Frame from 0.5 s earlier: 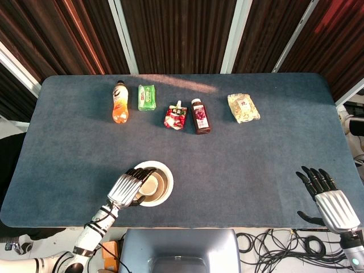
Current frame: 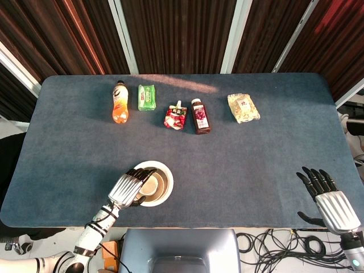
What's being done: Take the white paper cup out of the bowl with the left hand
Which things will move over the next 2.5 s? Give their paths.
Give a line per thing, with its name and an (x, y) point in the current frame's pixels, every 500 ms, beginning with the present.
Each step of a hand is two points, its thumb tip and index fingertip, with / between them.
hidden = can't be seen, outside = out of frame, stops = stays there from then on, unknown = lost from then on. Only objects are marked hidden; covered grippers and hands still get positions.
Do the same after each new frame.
white paper cup: (148, 185) (150, 189) (136, 181) (105, 177) (99, 179) (99, 178)
left hand: (145, 197)/(157, 169) (148, 197)/(155, 179) (136, 189)/(140, 169) (107, 185)/(109, 165) (99, 189)/(103, 164) (98, 190)/(102, 160)

